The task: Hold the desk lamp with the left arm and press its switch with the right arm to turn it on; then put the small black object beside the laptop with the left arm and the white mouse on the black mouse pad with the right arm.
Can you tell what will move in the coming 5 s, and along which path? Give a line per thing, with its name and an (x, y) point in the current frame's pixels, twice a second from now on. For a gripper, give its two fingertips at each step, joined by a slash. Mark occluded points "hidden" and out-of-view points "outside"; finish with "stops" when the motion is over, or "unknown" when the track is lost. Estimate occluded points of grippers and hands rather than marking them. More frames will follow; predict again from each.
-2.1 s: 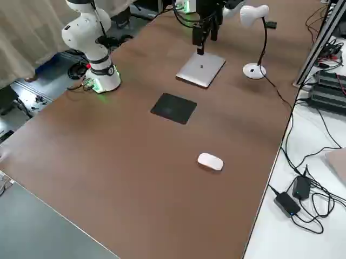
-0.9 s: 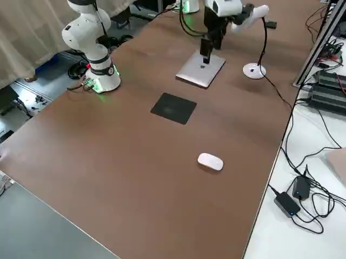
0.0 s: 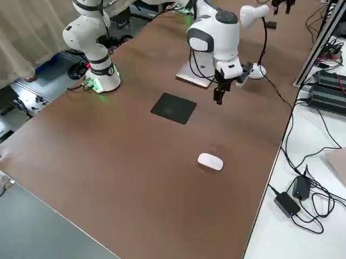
robot's left gripper: (276, 14)/(287, 14) (273, 37)/(283, 37) (263, 54)/(274, 54) (261, 57)/(271, 57) (259, 58)/(270, 58) (254, 59)/(265, 59) (253, 60)/(261, 61) (256, 60)/(261, 60) stops
robot's right gripper: (220, 103)/(228, 91) (240, 78)/(242, 75) (250, 70)/(250, 70) (254, 67)/(254, 66) (254, 70)/(254, 69) (254, 68)/(254, 68) (249, 67)/(249, 67) (251, 65)/(251, 65) (249, 69)/(249, 69) (252, 68)/(252, 68) (253, 69)/(253, 69)

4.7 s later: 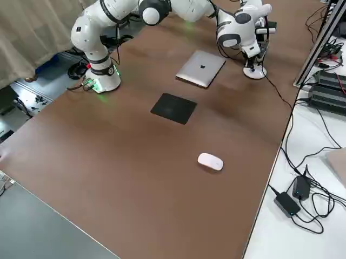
robot's left gripper: (259, 61)/(261, 61) (257, 62)/(259, 62) (257, 62)/(259, 62) (257, 62)/(259, 62) (257, 62)/(259, 62) (257, 62)/(259, 62) (257, 62)/(259, 62) (257, 62)/(260, 62) (255, 59)/(266, 58) (258, 43)/(267, 43) (266, 19)/(273, 19)
robot's right gripper: (252, 68)/(252, 68) (254, 68)/(254, 68) (254, 68)/(255, 68) (254, 69)/(255, 69) (253, 70)/(253, 70) (253, 70)/(253, 70) (252, 69)/(252, 69) (252, 72)/(252, 72) (248, 89)/(251, 81) (236, 131)/(238, 116) (226, 153)/(226, 137)

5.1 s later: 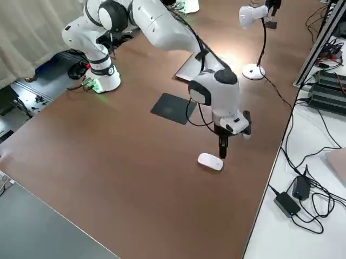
white computer mouse: (210, 161) (210, 161) (210, 155) (209, 140) (209, 125) (190, 114) (183, 111) (180, 110) stops
small black rectangular device: (271, 25) (271, 25) (271, 25) (271, 25) (271, 25) (271, 25) (271, 25) (271, 25) (270, 25) (266, 24) (253, 28)
robot's left gripper: (266, 16)/(273, 16) (271, 7)/(276, 5) (270, 10)/(274, 7) (272, 17)/(274, 11) (271, 21)/(272, 16) (272, 24)/(273, 19) (272, 25)/(272, 20) (271, 27)/(272, 21) (272, 27)/(272, 23) (270, 27)/(270, 22) (253, 31)/(253, 26)
robot's right gripper: (223, 157)/(224, 141) (213, 170)/(215, 154) (210, 170)/(212, 154) (214, 164)/(215, 154) (212, 132)/(214, 122) (189, 118)/(193, 110) (174, 116)/(179, 108) (176, 113)/(181, 104) (186, 108)/(193, 96) (197, 94)/(204, 80) (196, 79)/(206, 65)

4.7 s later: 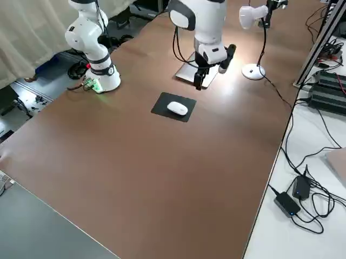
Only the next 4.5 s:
small black rectangular device: (264, 24) (246, 30) (227, 36) (222, 42) (224, 46) stops
robot's left gripper: (265, 27)/(266, 23) (242, 35)/(242, 30) (223, 41)/(224, 35) (223, 43)/(226, 38) (224, 47)/(227, 42) (225, 47)/(228, 41) (236, 34)/(239, 27) (247, 19)/(250, 13) outside outside
robot's right gripper: (198, 89)/(206, 74) (198, 69)/(209, 55) (203, 54)/(215, 41) (205, 53)/(216, 39) (205, 49)/(217, 36) (199, 54)/(212, 40) (202, 51)/(214, 37) (204, 49)/(215, 36) (202, 51)/(213, 38) (202, 51)/(213, 38)

